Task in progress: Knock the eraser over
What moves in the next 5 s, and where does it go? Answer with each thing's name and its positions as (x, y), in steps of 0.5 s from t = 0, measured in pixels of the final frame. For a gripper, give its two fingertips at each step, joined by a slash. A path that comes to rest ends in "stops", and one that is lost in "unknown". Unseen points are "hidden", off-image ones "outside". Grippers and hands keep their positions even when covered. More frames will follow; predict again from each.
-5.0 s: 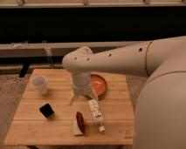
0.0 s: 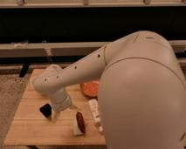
robot's right gripper: (56, 122)/(78, 110) (56, 123)/(77, 110) (54, 123)/(76, 109) (53, 123)/(74, 109) (52, 123)/(73, 109) (51, 124)/(71, 110) (49, 124)/(69, 110) (47, 125)/(67, 110) (44, 125)/(65, 109) (41, 125)/(62, 109) (39, 126)/(59, 109)

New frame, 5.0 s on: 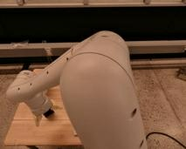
robot's right gripper: (39, 126)/(59, 109) (38, 126)/(59, 109) (38, 125)/(58, 108) (38, 124)/(57, 107) (37, 123)/(57, 106) (37, 122)/(57, 105) (37, 122)/(56, 104) (37, 121)/(56, 104) stops

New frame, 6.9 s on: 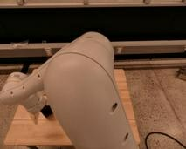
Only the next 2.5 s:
black eraser: (47, 111) (47, 111) (46, 111) (43, 111) (39, 112) (41, 111)
robot's right gripper: (36, 123)/(53, 103) (35, 124)/(52, 106) (32, 128)/(50, 109) (28, 126)/(46, 108) (23, 124)/(41, 106) (21, 124)/(38, 105)

